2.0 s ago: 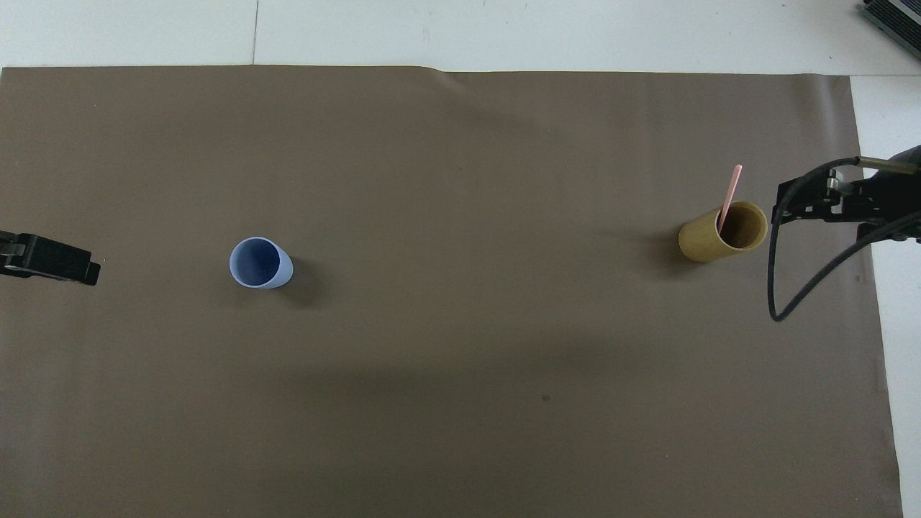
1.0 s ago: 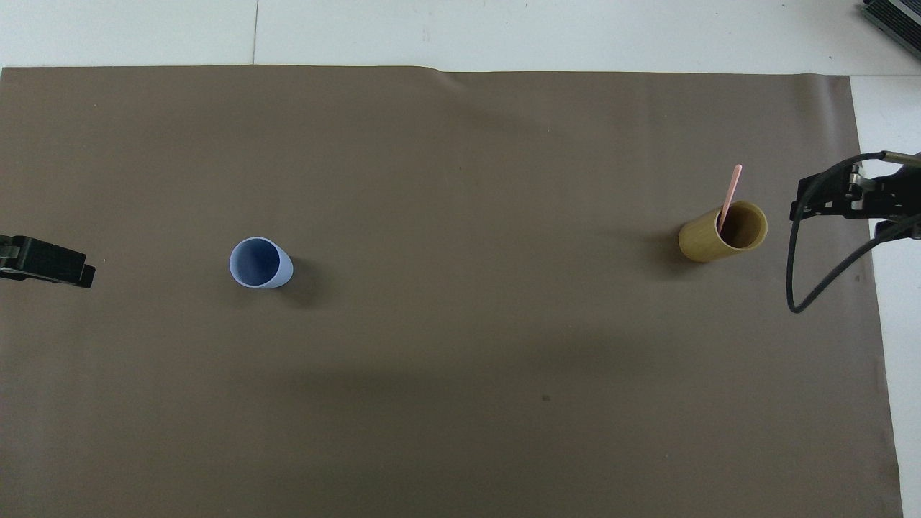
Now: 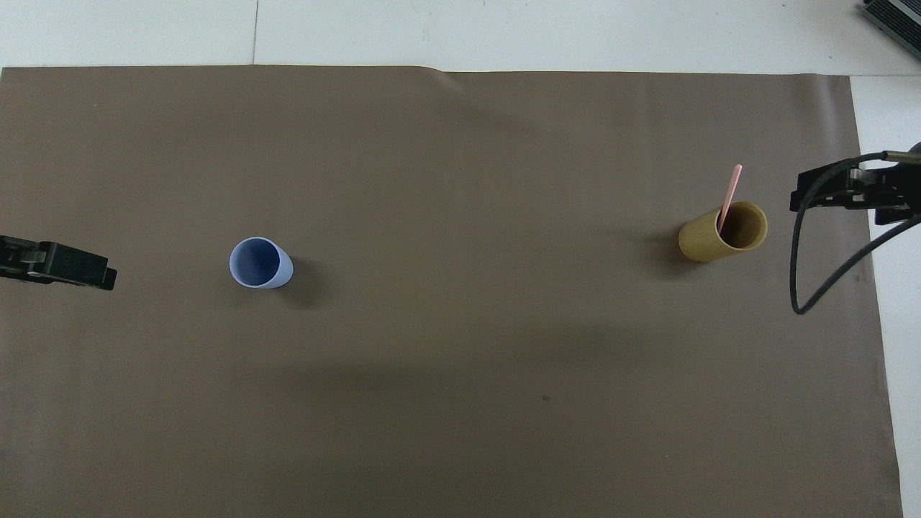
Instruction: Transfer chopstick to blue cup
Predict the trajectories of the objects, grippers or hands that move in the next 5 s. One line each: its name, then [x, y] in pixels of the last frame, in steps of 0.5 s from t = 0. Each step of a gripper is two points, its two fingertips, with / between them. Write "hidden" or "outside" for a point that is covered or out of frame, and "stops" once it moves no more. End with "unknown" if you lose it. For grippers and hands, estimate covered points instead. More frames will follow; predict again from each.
blue cup: [260, 263] [260, 263] [260, 263] [260, 263] [260, 263] [268, 255] [306, 258] [439, 298] [511, 310] [516, 306] [517, 305]
robot's left gripper: [105, 278]/[23, 271] [201, 251]/[134, 255] [244, 240]/[188, 254] [263, 259]/[210, 272] [252, 266]/[230, 271] [237, 249]/[234, 250] [284, 262]/[281, 262] [417, 313]/[413, 314] [485, 309]/[483, 309] [493, 309]/[491, 310] [507, 298]/[471, 304]
robot's right gripper: [877, 214]/[797, 201] [881, 201]/[801, 189] [878, 202]/[799, 192] [873, 202]/[794, 194] [869, 207]/[790, 199] [868, 214]/[789, 206] [868, 216]/[789, 208] [862, 199]/[785, 190] [841, 173]/[769, 175] [800, 129]/[736, 133] [767, 159]/[707, 173]

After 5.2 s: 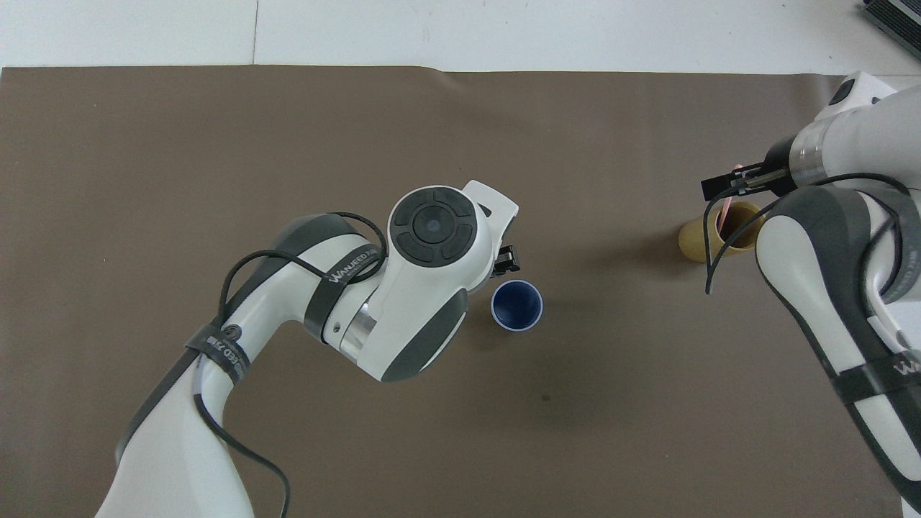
pink chopstick: [727, 206] [727, 206] [731, 208] [769, 210] [799, 214] [716, 236] [615, 256] [531, 272] [521, 285] [512, 279] [515, 278]
robot's left gripper: [497, 271]/[442, 284] [375, 232]/[313, 243] [221, 236]/[152, 237] [128, 261]/[47, 257] [105, 279]/[17, 275] [89, 279]/outside stops
robot's right gripper: [762, 174]/[707, 188] [746, 160]/[711, 171] [731, 162]/[725, 163] [790, 147]/[784, 149] [839, 152]/[831, 154] [736, 171]/[729, 173] [578, 197]/[571, 199] [527, 215]/[521, 217] [514, 231]/[508, 233] [523, 216]/[493, 228] [582, 190]/[515, 193]

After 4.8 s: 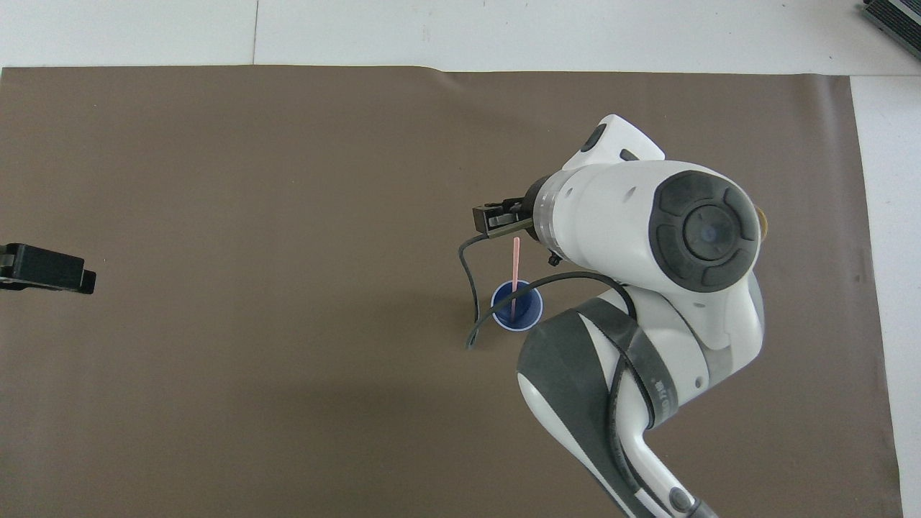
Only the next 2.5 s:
robot's right gripper: [544, 199]/[492, 210] [691, 197]/[620, 183] [781, 239]/[704, 217] [865, 236]/[784, 213] [864, 238]/[785, 214] [859, 240]/[779, 222]

